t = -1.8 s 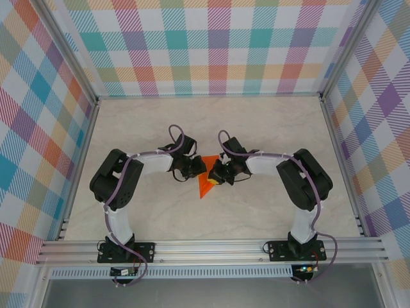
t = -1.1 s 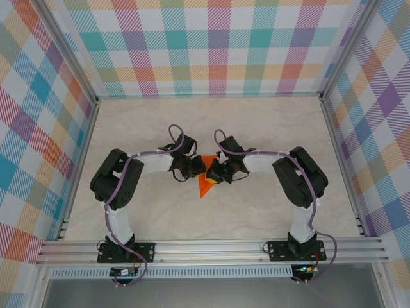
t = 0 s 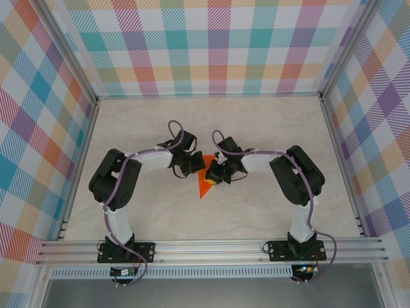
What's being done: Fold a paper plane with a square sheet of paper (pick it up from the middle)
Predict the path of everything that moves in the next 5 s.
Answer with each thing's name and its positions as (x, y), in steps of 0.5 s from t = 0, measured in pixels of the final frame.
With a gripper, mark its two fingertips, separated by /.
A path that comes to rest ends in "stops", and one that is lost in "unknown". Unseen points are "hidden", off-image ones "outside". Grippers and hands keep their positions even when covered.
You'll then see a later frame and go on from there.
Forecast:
robot's left gripper: (203, 168)/(203, 168) (202, 170)/(202, 170) (202, 170)/(202, 170) (202, 170)/(202, 170) (200, 170)/(200, 170) (187, 170)/(188, 169) (194, 177)/(195, 177) (203, 189)/(203, 189) stops

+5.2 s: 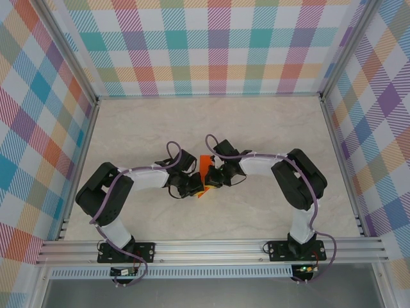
robot's left gripper: (202, 192)/(202, 192) (202, 192)/(202, 192) (202, 192)/(202, 192) (202, 192)/(202, 192) (202, 192)/(202, 192) (202, 192)/(202, 192) (200, 191)/(200, 191) (208, 180)/(208, 180) (208, 182)/(208, 182) (204, 188)/(204, 188) (201, 193)/(201, 193)
robot's right gripper: (206, 185)/(206, 185) (208, 186)/(208, 186) (215, 183)/(215, 183) (220, 173)/(220, 173) (209, 183)/(209, 183) (227, 172)/(227, 172) (209, 176)/(209, 176) stops

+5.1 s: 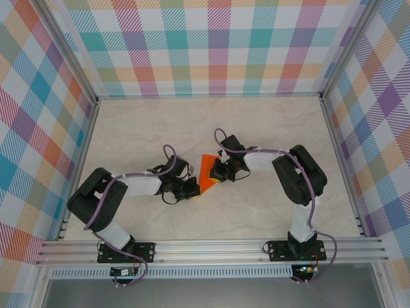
robot's left gripper: (200, 194)/(200, 194) (204, 183)/(204, 183) (207, 189)/(207, 189) (197, 197)/(197, 197) (205, 189)/(205, 189) (204, 190)/(204, 190) (204, 190)/(204, 190) (205, 183)/(208, 181) (205, 178)/(205, 178) stops
robot's right gripper: (210, 179)/(211, 179) (211, 179)/(211, 179) (211, 179)/(211, 179) (211, 179)/(211, 179) (210, 179)/(210, 179) (205, 181)/(205, 181) (220, 177)/(220, 177) (224, 173)/(229, 177) (221, 174)/(228, 180) (217, 174)/(224, 179) (216, 174)/(221, 178)

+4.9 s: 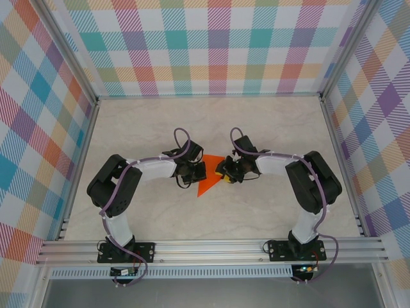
orange folded paper: (211, 172) (211, 172) (212, 171) (218, 165) (215, 164) (215, 165) (226, 174) (227, 177) (226, 179) (224, 180) (224, 182)
robot's left gripper: (204, 178)/(204, 178) (204, 178)/(204, 178) (195, 175)/(205, 172) (189, 173)/(207, 170) (190, 174)/(207, 175) (188, 172)/(204, 174) (193, 171)/(208, 175) (207, 180)/(217, 188) (214, 182)/(216, 185) (215, 184)/(216, 186) (216, 188)/(217, 190)
robot's right gripper: (216, 173)/(221, 178) (213, 173)/(216, 176) (215, 176)/(215, 176) (221, 167)/(221, 167) (214, 160)/(214, 160) (213, 162)/(213, 162) (224, 162)/(224, 162) (224, 171)/(224, 171) (221, 173)/(224, 175) (223, 174)/(225, 177) (225, 175)/(226, 176)

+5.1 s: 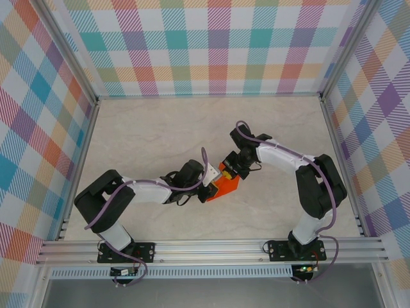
robot's right gripper: (225, 175)/(226, 175) (225, 176)/(227, 178) (225, 175)/(225, 176) (224, 176)/(225, 177) (223, 175)/(225, 177) (219, 165)/(232, 174) (223, 176)/(234, 183) (222, 176)/(230, 181) stops

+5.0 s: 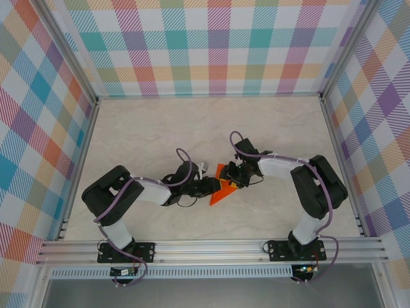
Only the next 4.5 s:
robot's left gripper: (217, 188)/(221, 186) (222, 186)/(224, 186) (219, 188)/(223, 187) (220, 187)/(221, 186) (221, 185)/(221, 185) (221, 185)/(221, 185) (220, 185)/(223, 184) (222, 184)/(222, 184) (215, 180)/(218, 179) (218, 184)/(219, 184)

